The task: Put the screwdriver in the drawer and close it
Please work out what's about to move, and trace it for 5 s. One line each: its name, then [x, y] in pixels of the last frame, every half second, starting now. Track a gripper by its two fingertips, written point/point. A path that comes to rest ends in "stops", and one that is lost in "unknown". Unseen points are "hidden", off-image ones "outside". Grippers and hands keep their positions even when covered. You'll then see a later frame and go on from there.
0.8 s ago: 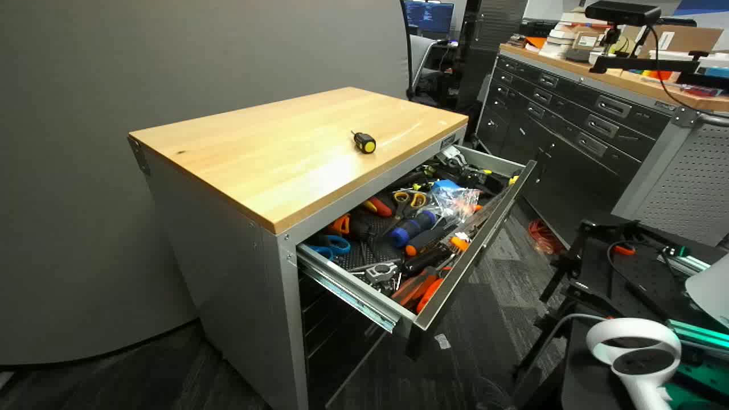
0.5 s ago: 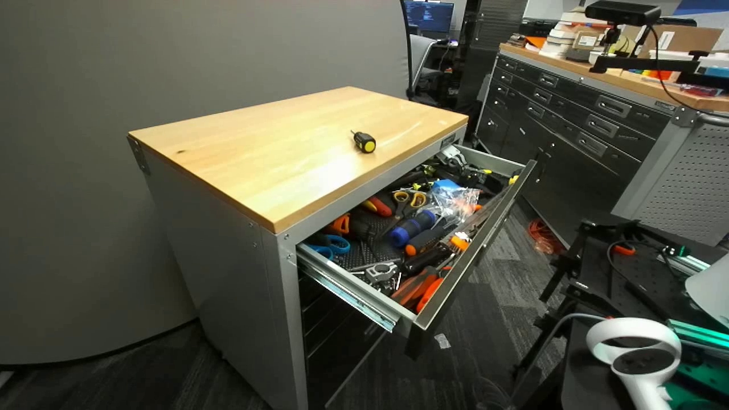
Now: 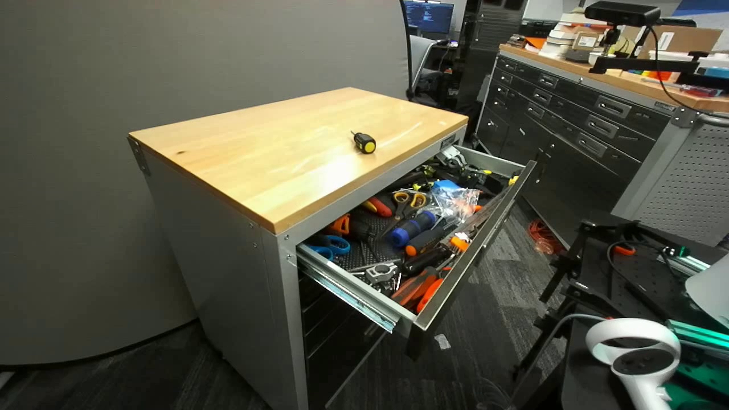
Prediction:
black and yellow stubby screwdriver: [363, 141] [363, 141] [363, 141] [363, 141] [371, 142] [411, 179] [444, 210] [444, 210] [439, 207] [436, 205] hidden
metal tool drawer with black front: [417, 235] [417, 235] [417, 235] [417, 235] [417, 235] [417, 235] [417, 235] [417, 235] [411, 232] [394, 228] [374, 224]
gripper: [510, 9]/[492, 6] [418, 76]/[384, 92] [384, 119]/[349, 135] [370, 135]/[344, 145] [376, 142]/[363, 147] [432, 152]/[418, 160] [509, 150]/[477, 170] [550, 188]/[524, 206] [516, 226]/[508, 231] [472, 220]/[472, 220] [421, 212]/[420, 212]

